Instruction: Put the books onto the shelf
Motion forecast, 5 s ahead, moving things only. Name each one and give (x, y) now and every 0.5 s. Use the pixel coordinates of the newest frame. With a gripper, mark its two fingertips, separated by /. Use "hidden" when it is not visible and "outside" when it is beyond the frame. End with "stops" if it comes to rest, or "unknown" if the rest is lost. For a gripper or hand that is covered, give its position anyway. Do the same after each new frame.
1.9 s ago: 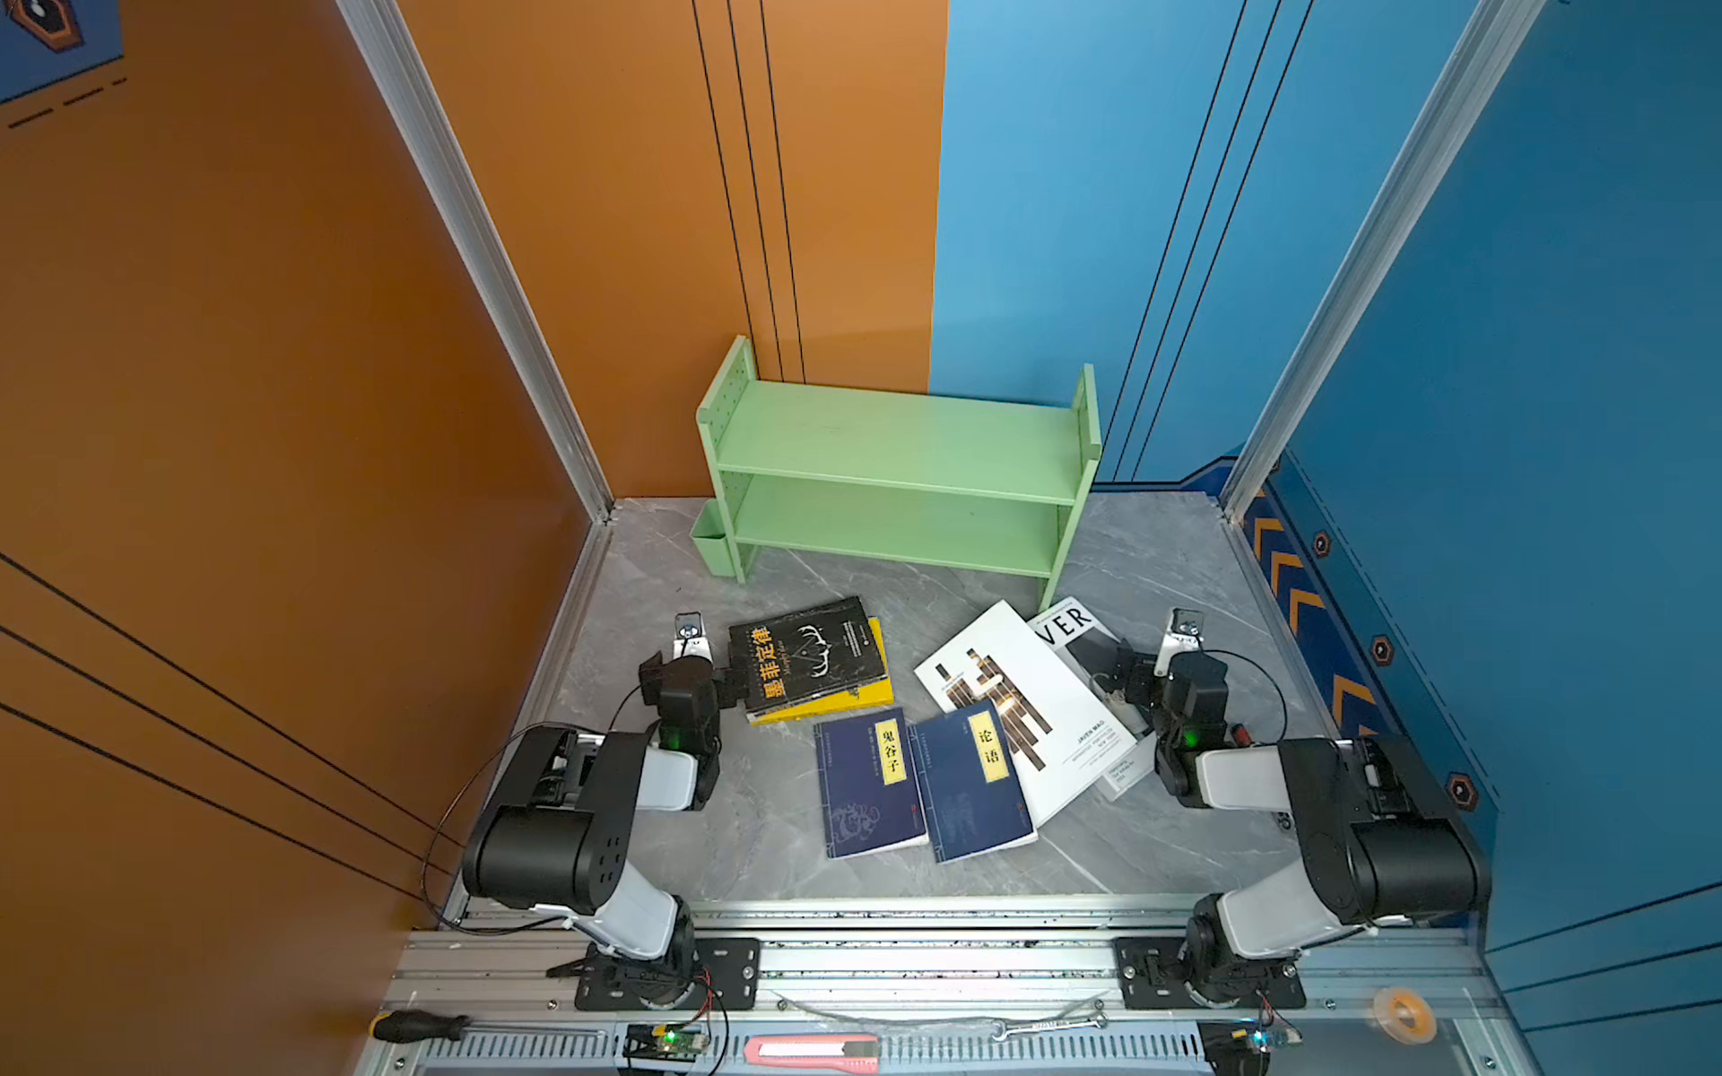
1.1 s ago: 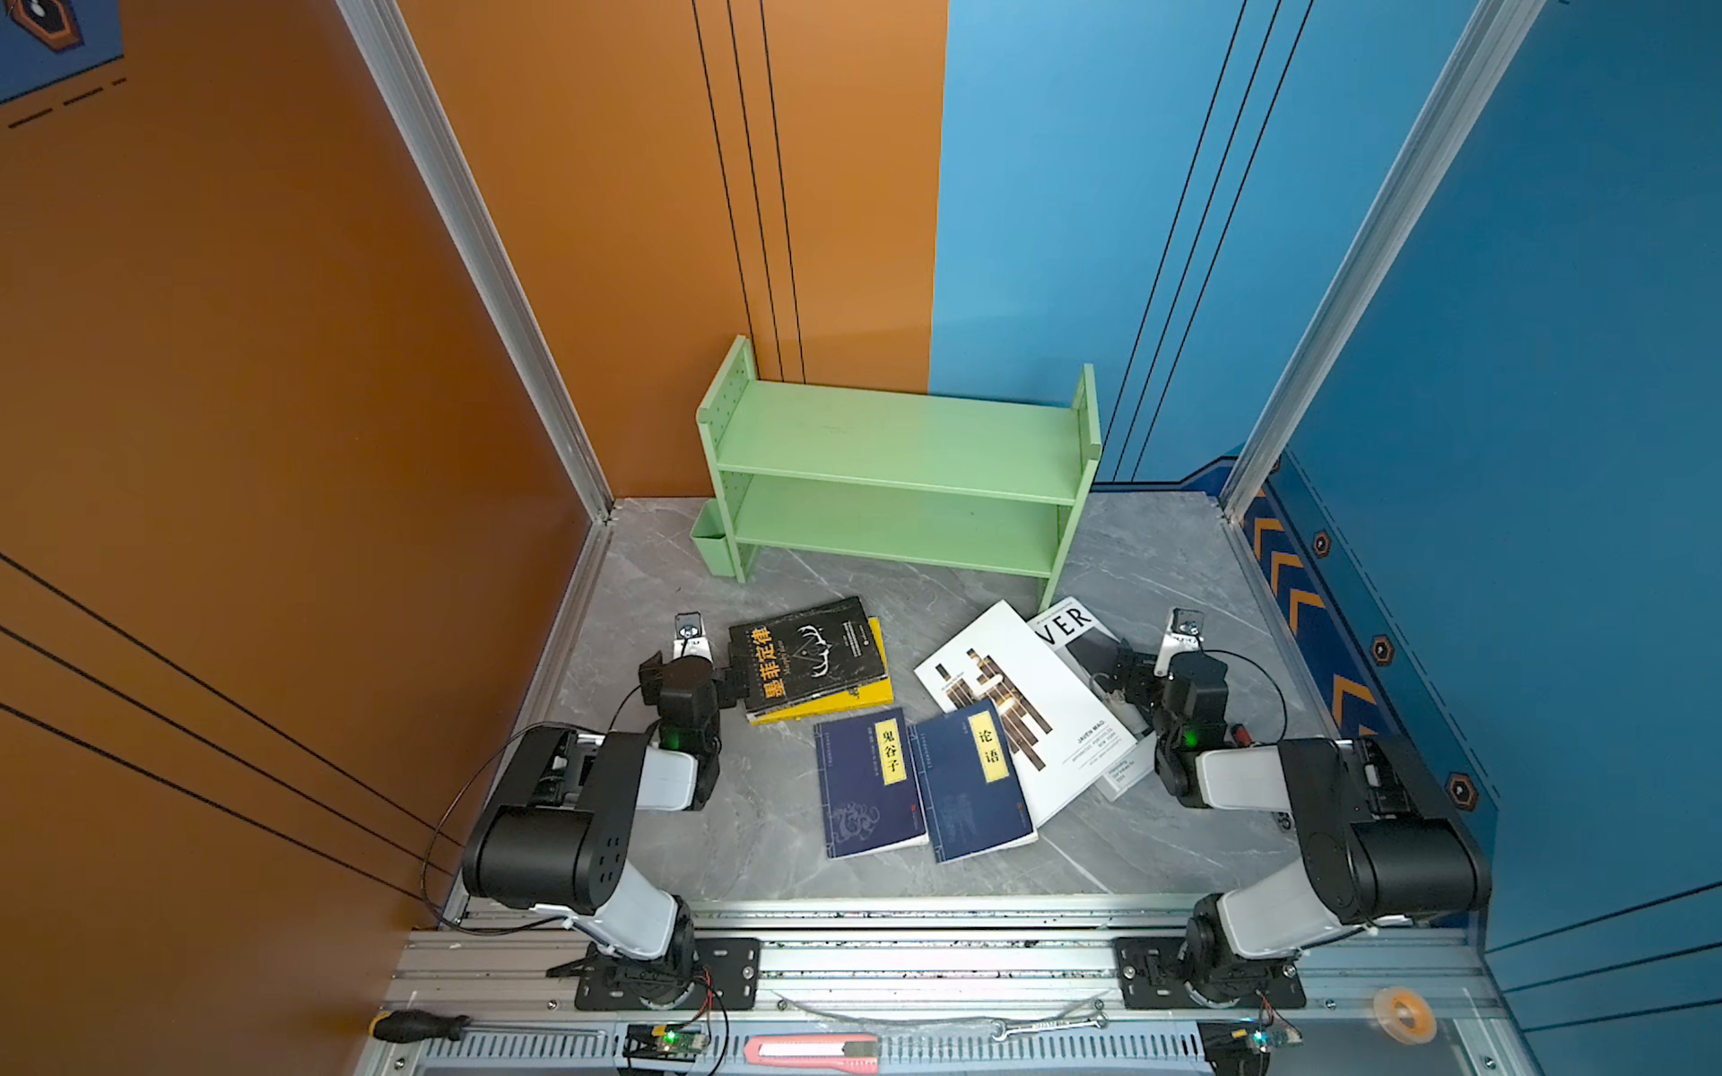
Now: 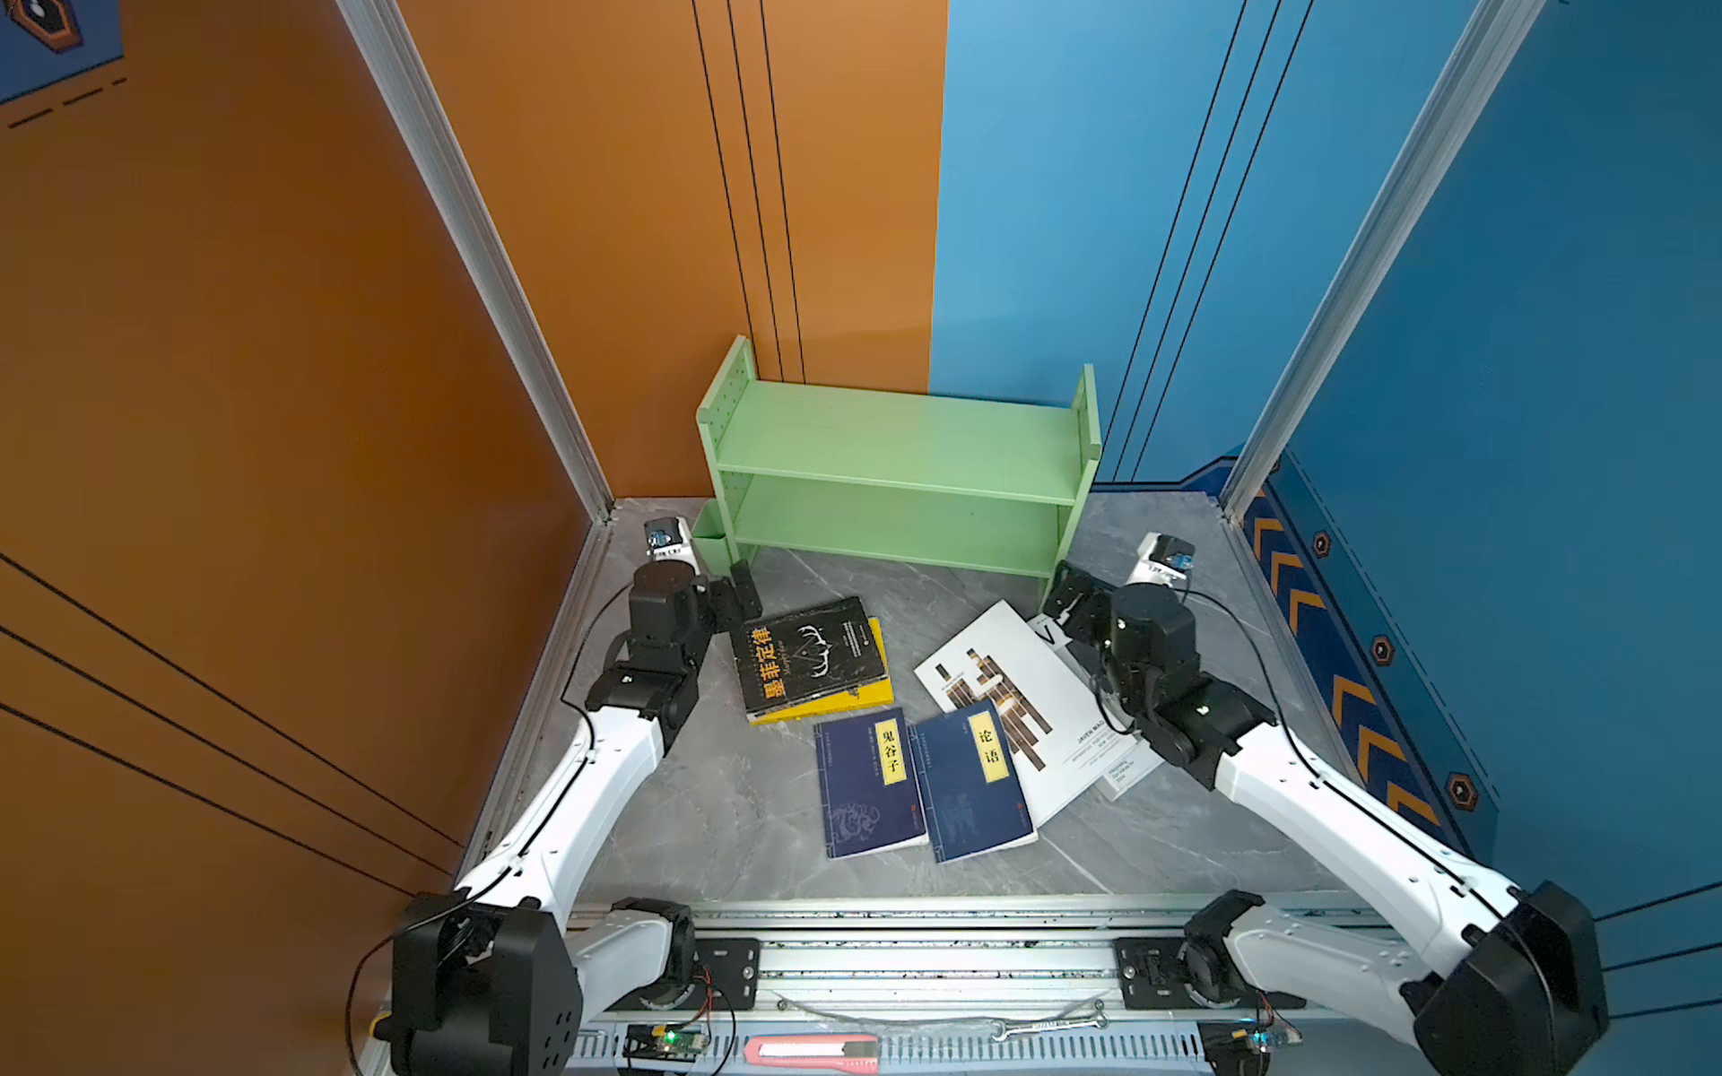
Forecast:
robot's left gripper: (678, 581)/(746, 566) (795, 572)/(850, 550) (852, 619)/(904, 590) (893, 636)/(957, 625) (855, 631)/(912, 617) (828, 632)/(880, 614) (816, 636)/(869, 618) (831, 656)/(883, 637) (890, 652)/(944, 643) (921, 657)/(974, 649) (942, 659)/(990, 648)
robot's right gripper: (1062, 565)/(1126, 594) (952, 570)/(1010, 604) (1083, 613)/(1128, 665) (1094, 710)/(1139, 760) (1085, 782)/(1116, 824) (1064, 788)/(1100, 832) (1045, 766)/(1079, 806) (1060, 751)/(1088, 790) (1053, 751)/(1082, 789) (1051, 748)/(1081, 787) (1046, 721)/(1070, 754)

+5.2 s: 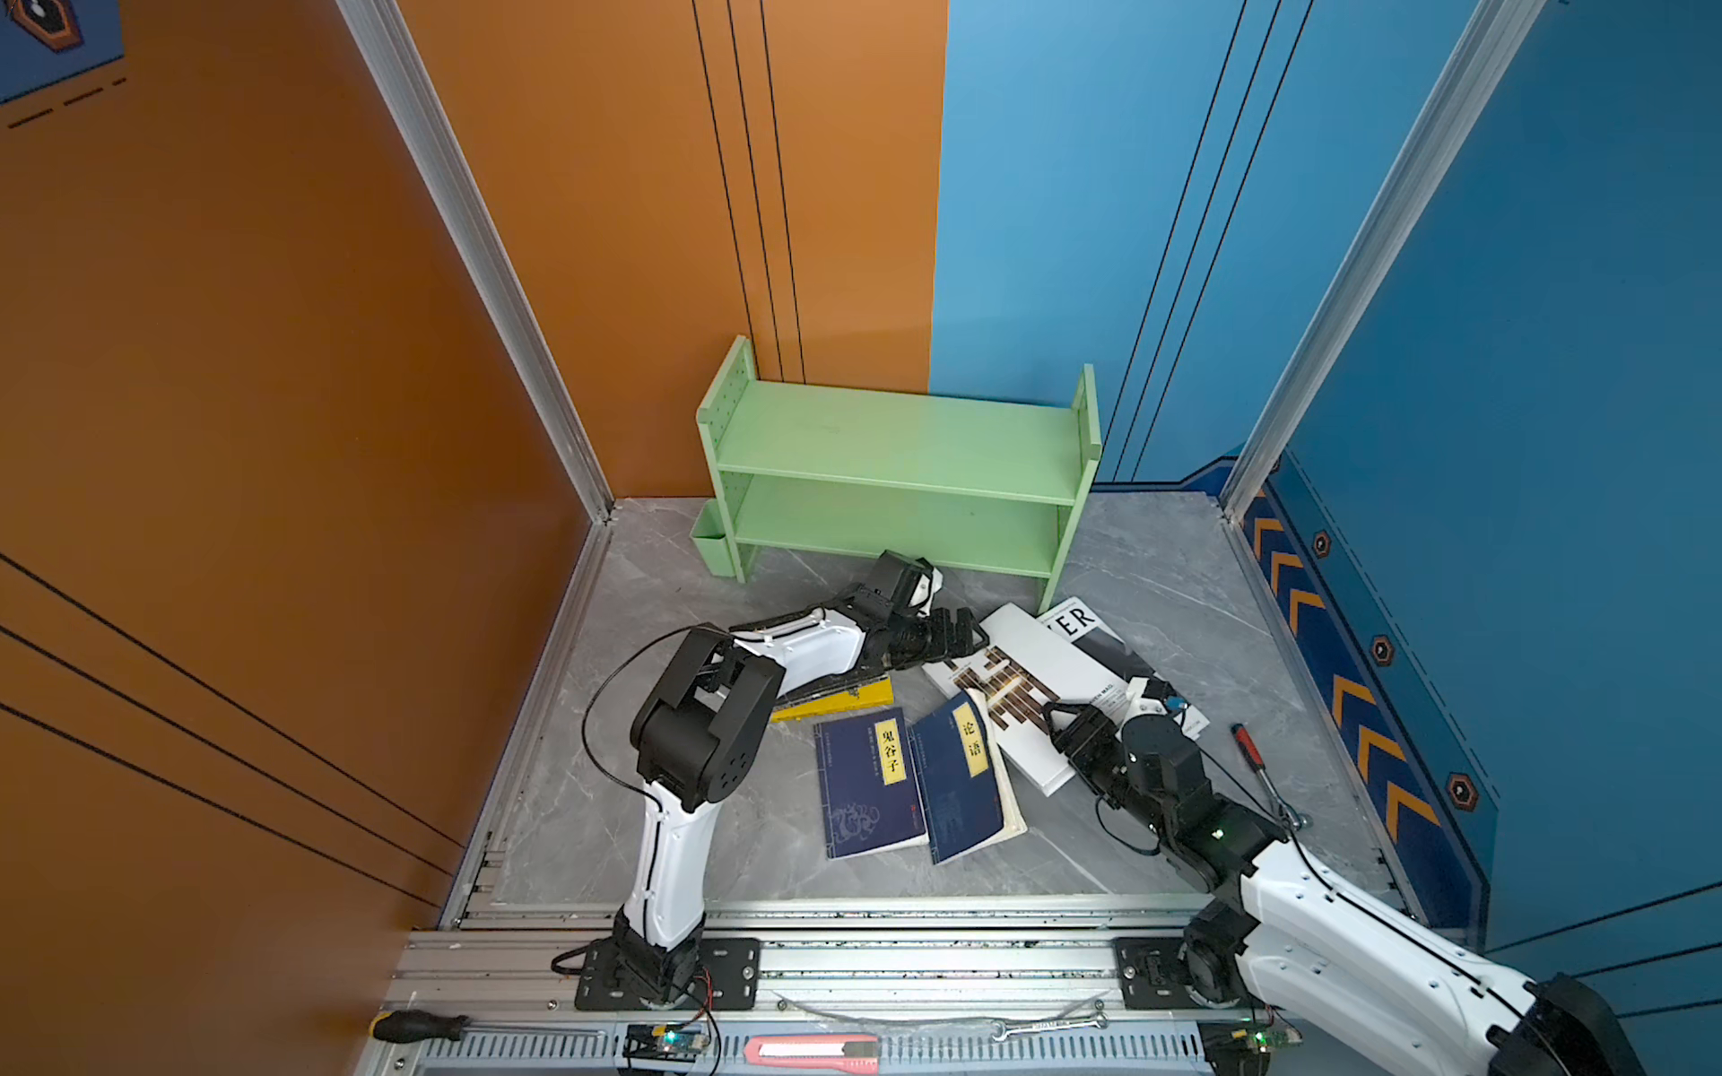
white book with brown bars: (1030, 699) (1051, 695) (1107, 628) (1121, 458) (981, 405) (937, 388) (916, 385) (933, 404) (957, 418) (979, 422) (979, 425)
robot's left gripper: (942, 654)/(991, 643) (950, 652)/(997, 638) (915, 585)/(960, 568) (868, 507)/(892, 475) (858, 453)/(858, 416) (846, 419)/(843, 398) (836, 410)/(834, 399) (850, 425)/(853, 415) (910, 442)/(915, 432) (924, 430)/(930, 420) (923, 434)/(928, 423)
robot's right gripper: (1043, 708)/(1064, 733) (1060, 701)/(1069, 713) (1129, 643)/(1137, 655) (1124, 474)/(1133, 483) (1025, 416)/(1030, 425) (989, 408)/(992, 418) (979, 405)/(982, 417) (1038, 396)/(1063, 440) (1124, 420)/(1164, 468) (1167, 453)/(1208, 504) (1168, 462)/(1209, 514)

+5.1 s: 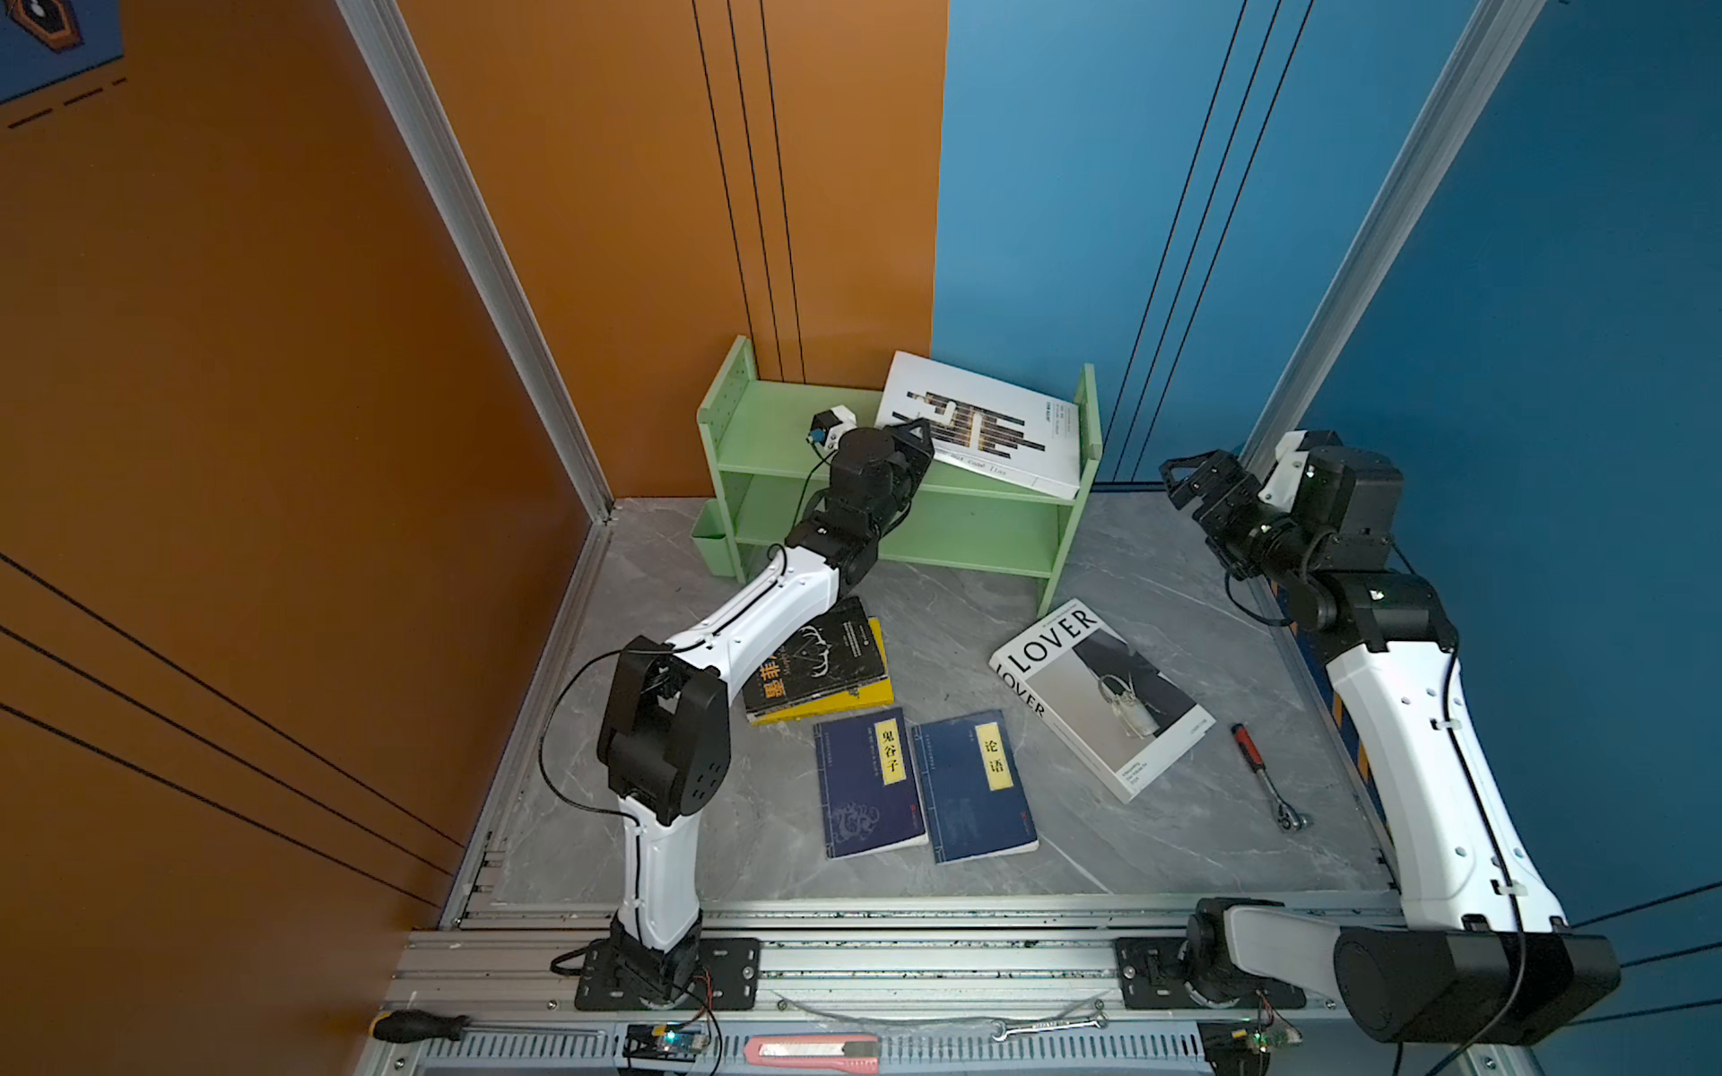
robot's left gripper: (923, 434)/(928, 423) (913, 473)/(940, 434) (877, 523)/(924, 477) (825, 451)/(880, 420) (856, 452)/(908, 432) (875, 452)/(924, 430) (833, 468)/(885, 444) (925, 595)/(987, 583) (1002, 702)/(1062, 677) (1039, 729)/(1093, 695) (1060, 720)/(1113, 687)
robot's right gripper: (1165, 466)/(1205, 518) (1123, 475)/(1167, 521) (1105, 475)/(1153, 518) (1055, 471)/(1111, 505) (1040, 462)/(1095, 490) (1044, 465)/(1097, 492) (1113, 488)/(1173, 525) (1163, 584)/(1219, 630) (1130, 631)/(1180, 670) (1124, 636)/(1173, 674) (1115, 635)/(1158, 671)

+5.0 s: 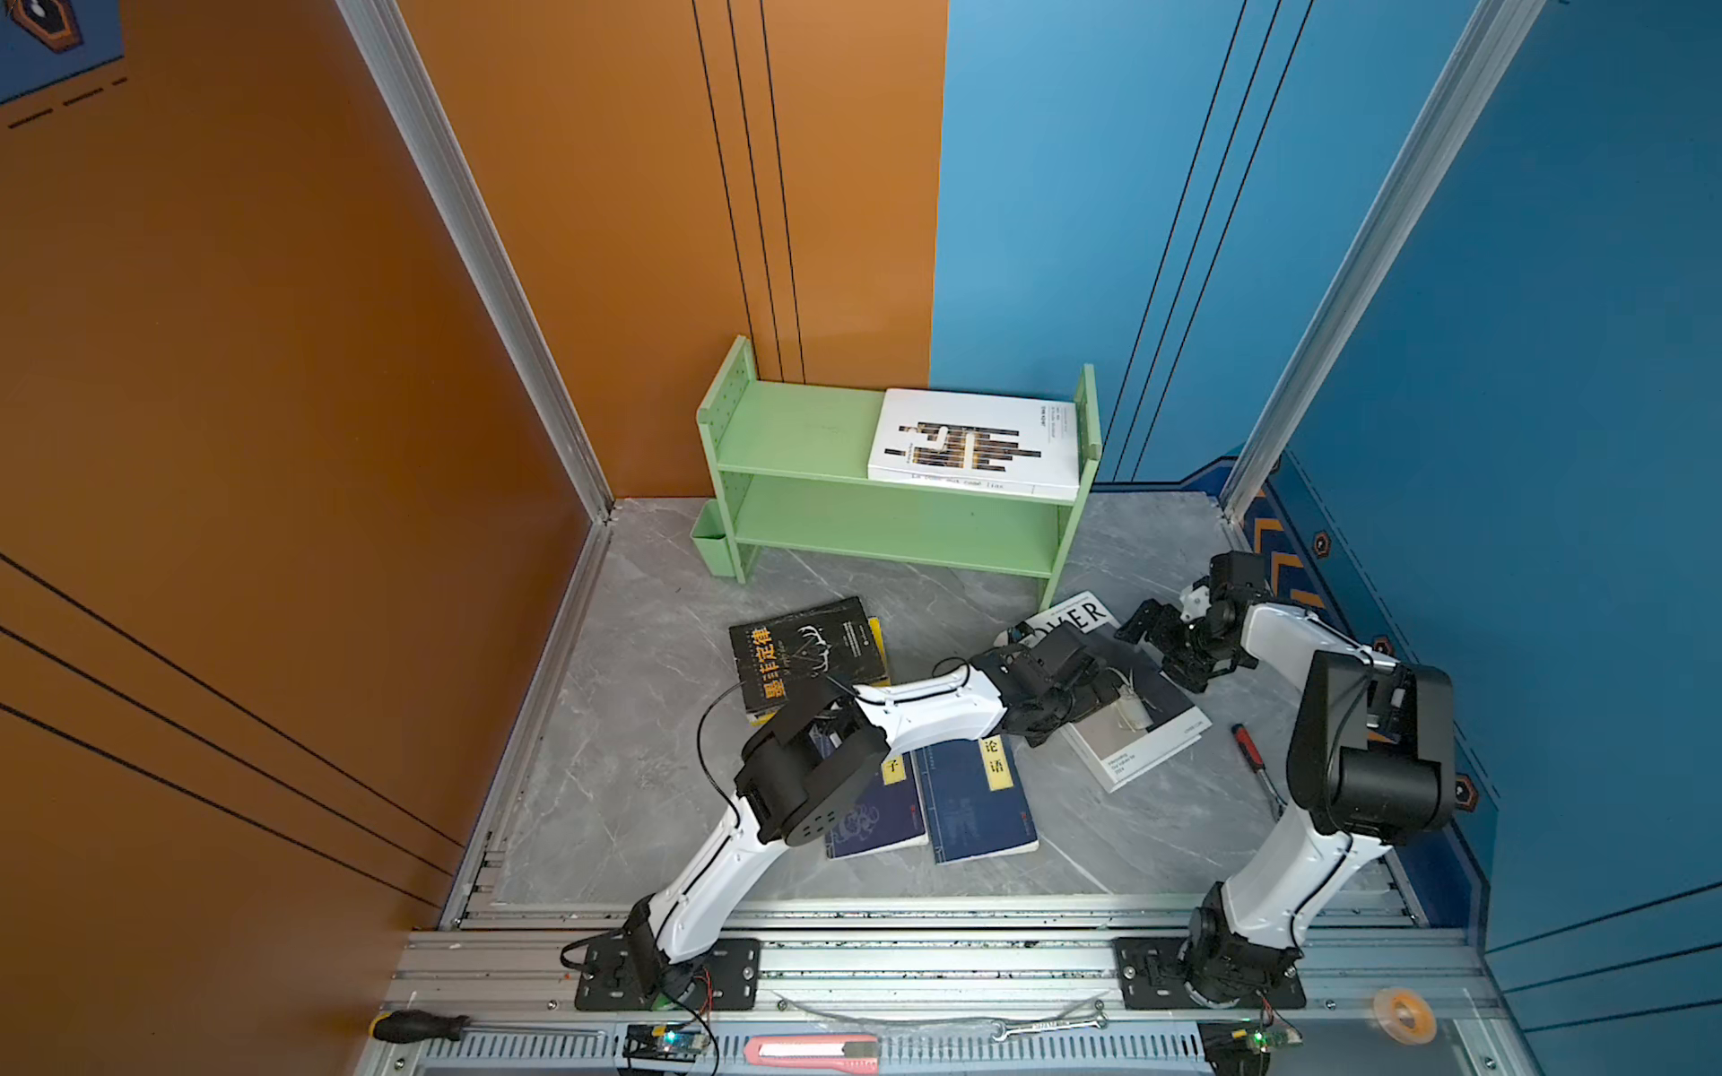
grey LOVER book: (1101, 689) (1083, 677) (1020, 682) (966, 702) (966, 702) (972, 685) (976, 666) (969, 660) (976, 661) (985, 654) (962, 619)
robot's left gripper: (1060, 719)/(1114, 687) (1036, 680)/(1095, 655) (1019, 629)/(1075, 604) (889, 673)/(948, 651) (882, 720)/(938, 699) (911, 712)/(960, 687) (929, 676)/(967, 647) (967, 687)/(1002, 661) (977, 685)/(1007, 664) (975, 685)/(994, 673) (955, 673)/(978, 666)
robot's right gripper: (1115, 635)/(1157, 671) (1094, 615)/(1134, 649) (999, 664)/(1041, 695) (985, 672)/(1031, 700) (982, 686)/(1025, 707) (979, 672)/(1019, 691) (988, 642)/(1023, 667) (978, 644)/(1008, 670) (992, 641)/(1022, 668) (1001, 641)/(1033, 670) (1035, 578)/(1068, 610)

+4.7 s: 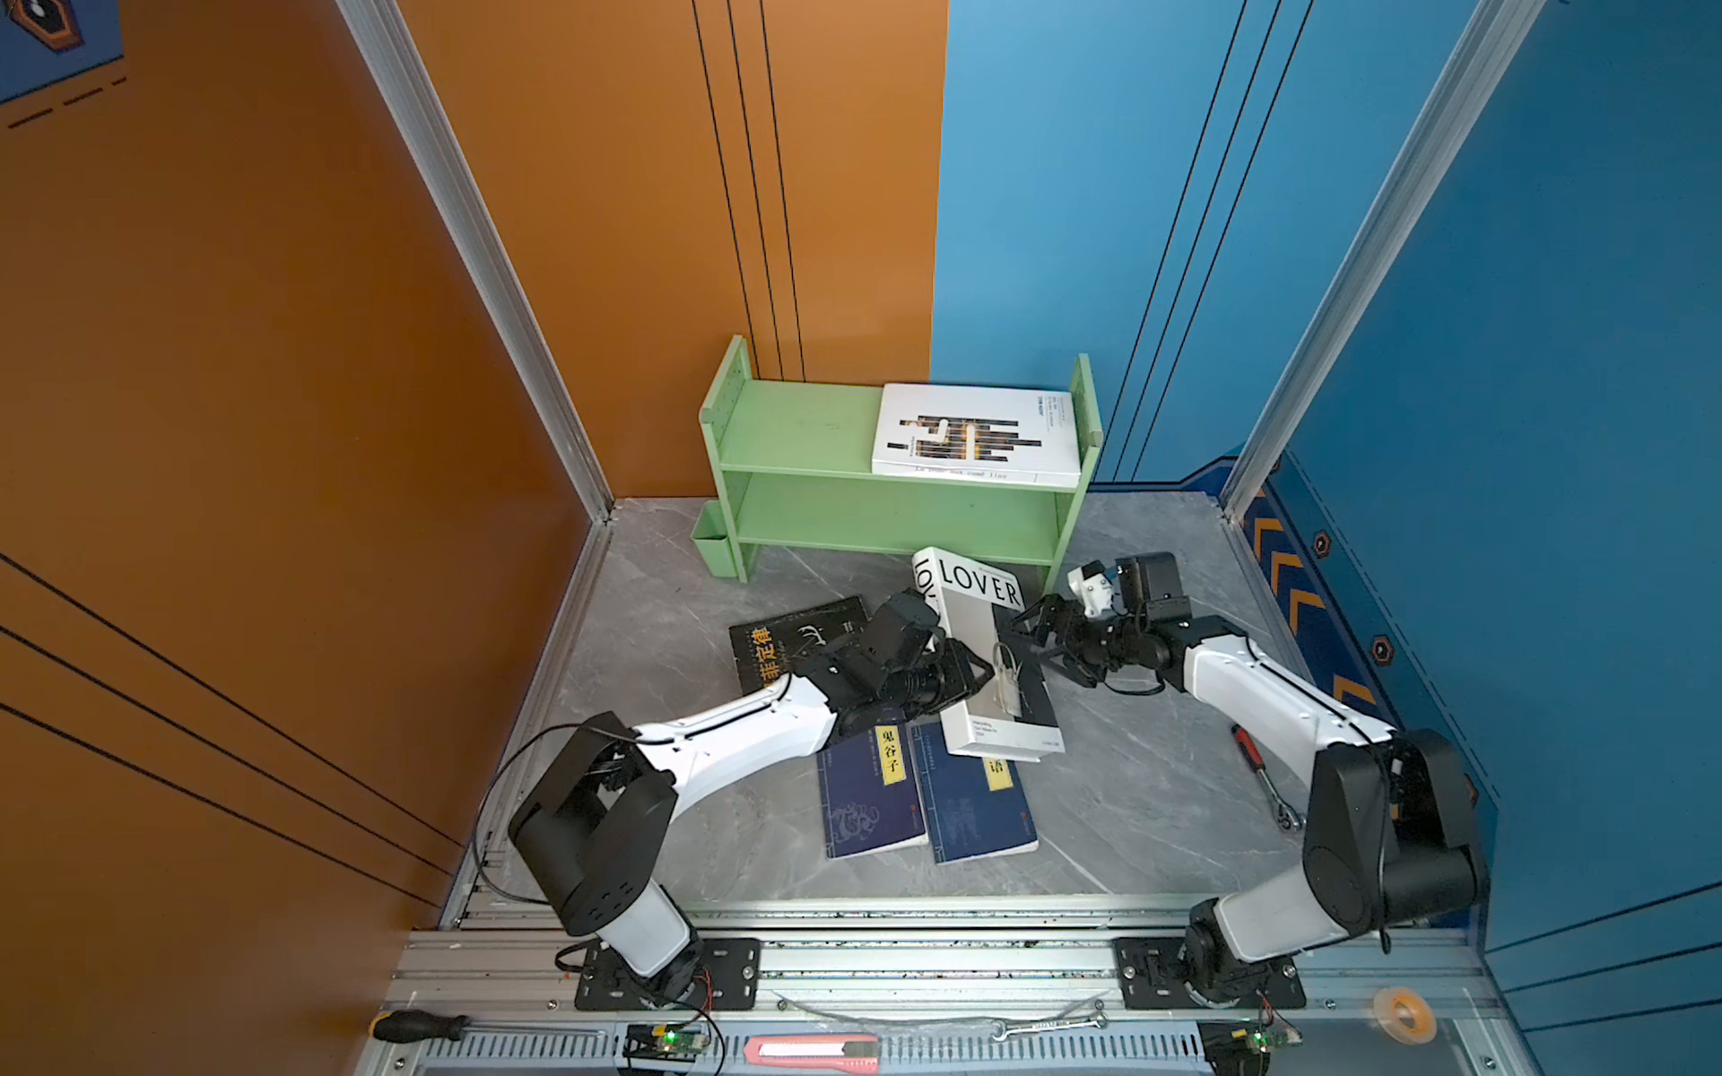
grey LOVER book: (987, 651) (950, 603) (886, 421) (893, 347) (896, 353) (888, 362) (901, 371) (915, 379) (917, 385) (915, 382) (945, 389)
robot's left gripper: (971, 683)/(992, 672) (932, 645)/(953, 640) (879, 470)/(894, 459) (901, 383)/(914, 369) (901, 395)/(908, 379) (891, 393)/(894, 375) (842, 378)/(841, 343) (815, 391)/(811, 361) (808, 399)/(806, 379) (812, 389)/(811, 378) (838, 381)/(839, 370)
robot's right gripper: (1006, 627)/(1039, 657) (1068, 535)/(1101, 568) (1106, 463)/(1127, 511) (1009, 445)/(1024, 490) (921, 448)/(936, 483) (917, 436)/(918, 453) (945, 426)/(947, 444) (969, 446)/(973, 462) (975, 454)/(979, 470) (980, 431)/(993, 460) (1093, 407)/(1132, 454)

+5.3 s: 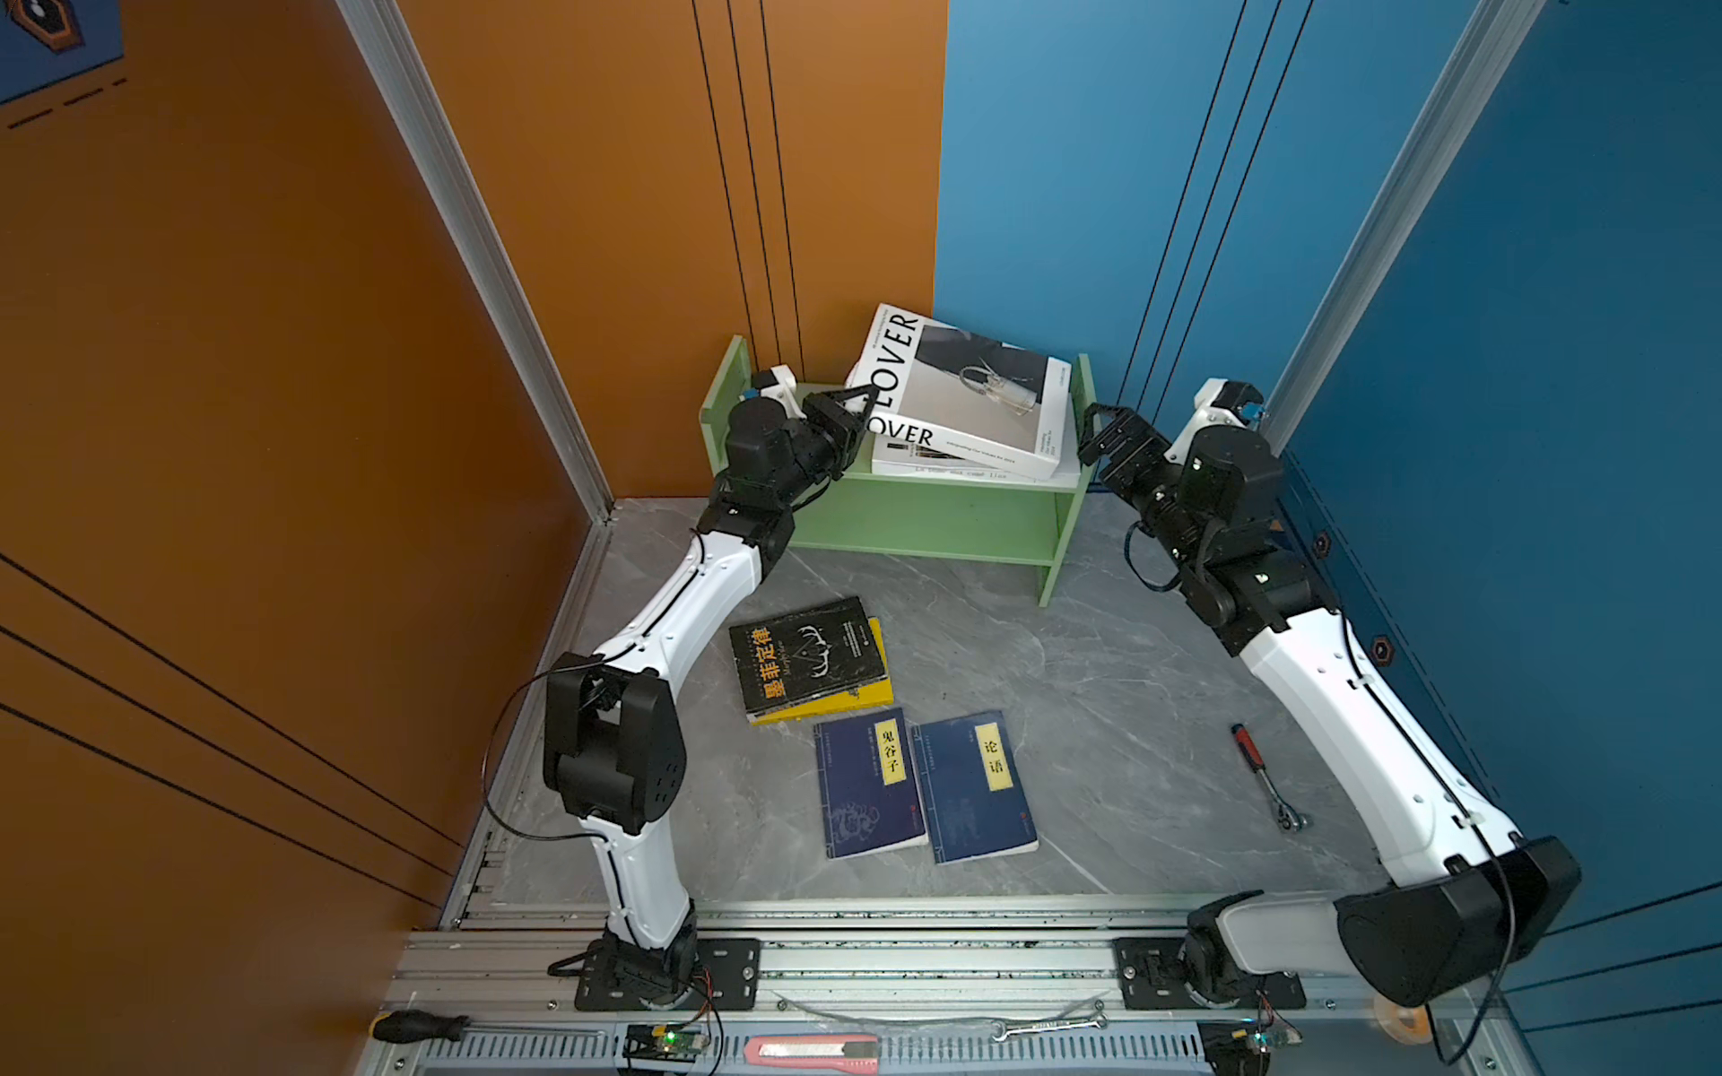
robot's left gripper: (872, 400)/(875, 388) (896, 405)/(900, 392) (901, 408)/(906, 393) (893, 437)/(910, 400) (836, 432)/(861, 392) (815, 447)/(850, 417) (731, 593)/(783, 558) (719, 692)/(764, 650) (730, 695)/(768, 654) (739, 696)/(774, 656) (721, 596)/(771, 577)
robot's right gripper: (1091, 409)/(1142, 451) (1073, 409)/(1127, 447) (1056, 411)/(1109, 447) (1046, 427)/(1101, 459) (1051, 434)/(1108, 466) (1061, 427)/(1124, 456) (1019, 542)/(1084, 569) (934, 600)/(988, 625) (873, 618)/(924, 636) (856, 630)/(905, 646) (877, 572)/(935, 587)

